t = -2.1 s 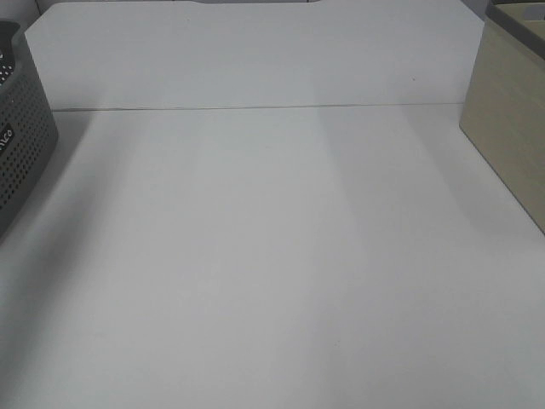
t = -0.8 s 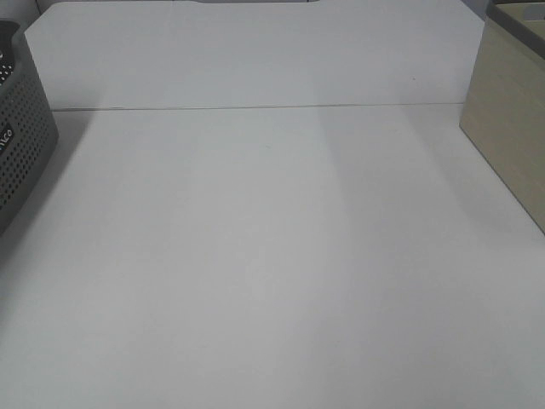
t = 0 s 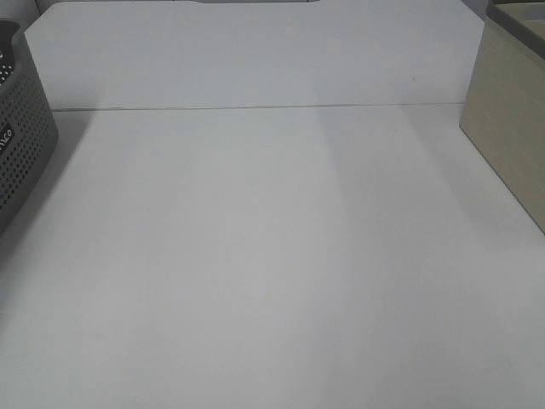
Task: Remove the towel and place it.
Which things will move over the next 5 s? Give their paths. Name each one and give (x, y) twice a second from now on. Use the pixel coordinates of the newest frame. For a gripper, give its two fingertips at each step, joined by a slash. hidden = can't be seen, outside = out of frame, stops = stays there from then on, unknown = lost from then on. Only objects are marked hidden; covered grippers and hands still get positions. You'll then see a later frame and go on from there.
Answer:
blue towel: hidden hidden hidden hidden hidden hidden hidden hidden (99, 80) (109, 81) (127, 80)

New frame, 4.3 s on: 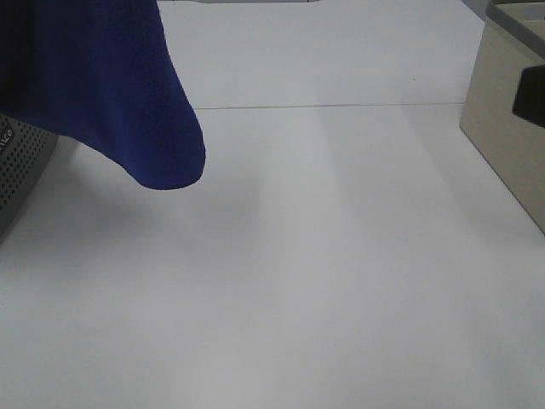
blue towel: (100, 81) (118, 81) (136, 80) (150, 81) (155, 80) (168, 62) (269, 88) (328, 116) (271, 106) (263, 74) (254, 41)
right gripper: outside outside outside (232, 157)/(243, 129) (236, 161)/(242, 153) (315, 82)/(318, 73) (443, 17)/(445, 10) outside outside outside outside

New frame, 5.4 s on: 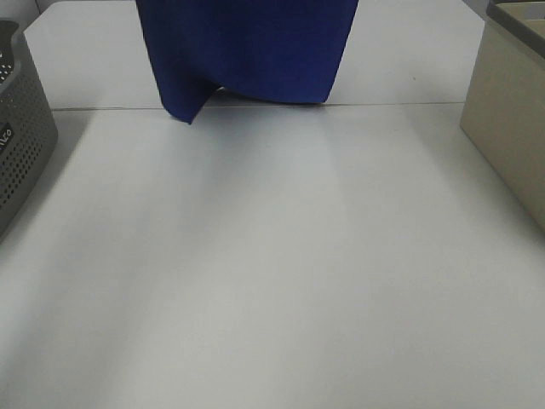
blue towel: (242, 50) (237, 89) (238, 102) (249, 86) (260, 70) (261, 85) (257, 122) (255, 163) (264, 222) (267, 265) (262, 280)
left gripper: outside outside outside outside outside outside outside (105, 202)/(113, 199) (83, 295)/(93, 292) (68, 357)/(80, 354) outside
right gripper: outside outside outside outside outside outside outside (416, 214)/(425, 216) (450, 315)/(461, 318) (473, 382)/(485, 385) outside

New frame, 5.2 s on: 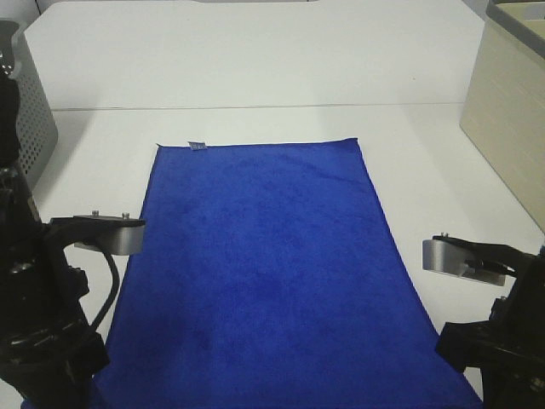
left gripper: outside outside outside outside outside outside outside (52, 351)/(103, 373) (69, 164)/(114, 159) (114, 150)/(150, 140) (139, 152)/(171, 141)
right gripper: outside outside outside outside outside outside outside (427, 248)/(481, 245) (415, 84)/(454, 98) (371, 93)/(402, 107) (357, 130)/(384, 141)

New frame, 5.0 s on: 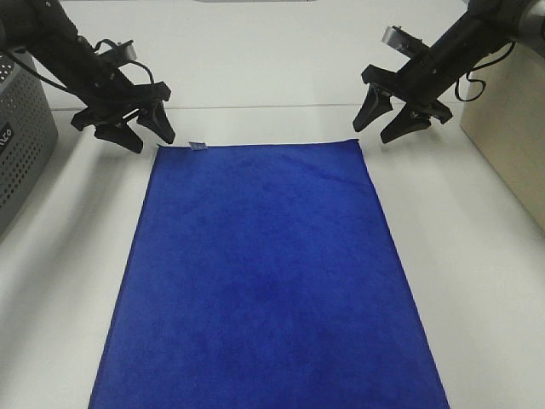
blue towel: (264, 287) (264, 287) (264, 287) (265, 288) (266, 288) (273, 285) (277, 277) (279, 269) (282, 261) (282, 263) (282, 266)
left gripper: (139, 152)/(171, 141) (143, 159)/(174, 150) (146, 159)/(176, 152) (169, 160)/(196, 156) (185, 162)/(193, 160) (188, 154)/(192, 152) (196, 137)/(200, 134) (207, 117)/(211, 113) (217, 97)/(221, 93) stops
right gripper: (357, 130)/(384, 141) (353, 148)/(378, 160) (348, 146)/(373, 156) (336, 146)/(359, 150) (342, 149)/(349, 151) (347, 138)/(351, 140) (345, 120)/(348, 123) (341, 101)/(344, 105) (338, 82)/(340, 88) (339, 88)/(341, 98) (339, 94)/(343, 108)

